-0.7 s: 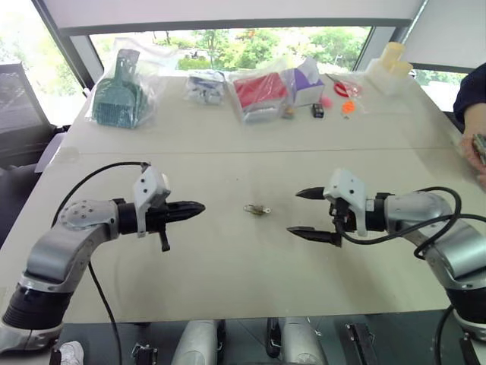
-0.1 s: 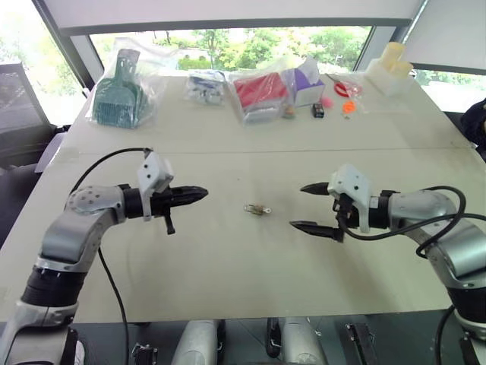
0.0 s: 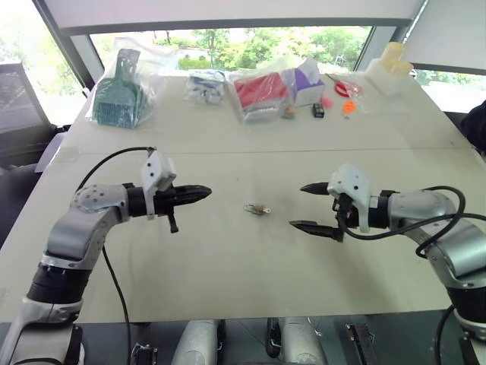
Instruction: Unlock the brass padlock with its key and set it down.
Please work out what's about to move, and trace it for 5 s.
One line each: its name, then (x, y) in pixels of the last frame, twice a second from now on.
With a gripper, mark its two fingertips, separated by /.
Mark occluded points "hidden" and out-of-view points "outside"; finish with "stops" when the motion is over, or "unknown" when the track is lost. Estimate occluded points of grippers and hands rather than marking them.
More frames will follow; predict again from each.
brass padlock: (255, 209) (255, 209) (255, 209) (256, 209) (248, 196) (240, 184) (238, 179) (238, 177) (236, 175) (232, 176) (228, 175)
small silver key: (267, 211) (267, 211) (267, 211) (267, 210) (260, 197) (253, 183) (250, 179) (250, 178) (248, 175) (244, 176) (240, 176)
left gripper: (212, 189)/(212, 192) (230, 192)/(229, 205) (247, 194)/(246, 218) (257, 202)/(256, 222) (250, 192)/(252, 203) (242, 180)/(244, 190) (240, 175)/(241, 186) (241, 173)/(242, 183) (238, 170)/(239, 181) (234, 170)/(236, 182) (233, 165)/(235, 183)
right gripper: (299, 189)/(289, 222) (302, 189)/(290, 222) (305, 189)/(291, 222) (308, 189)/(293, 222) (294, 180)/(279, 214) (268, 170)/(260, 196) (250, 170)/(249, 182) (248, 176)/(248, 178) (245, 165)/(246, 183) (237, 164)/(240, 186) (231, 171)/(234, 180)

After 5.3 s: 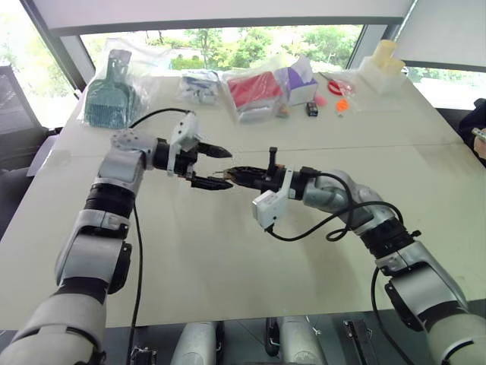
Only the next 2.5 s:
brass padlock: (225, 175) (225, 175) (225, 175) (226, 175) (245, 167) (242, 184)
small silver key: (237, 176) (237, 176) (237, 176) (238, 176) (254, 170) (252, 186)
left gripper: (232, 156)/(233, 186) (223, 160)/(223, 162) (219, 166)/(219, 169) (216, 173)/(216, 175) (204, 182)/(204, 184) (202, 184)/(202, 186)
right gripper: (227, 170)/(231, 179) (227, 170)/(231, 179) (227, 170)/(231, 179) (228, 170)/(232, 179) (245, 164)/(247, 170) (243, 181)/(246, 189)

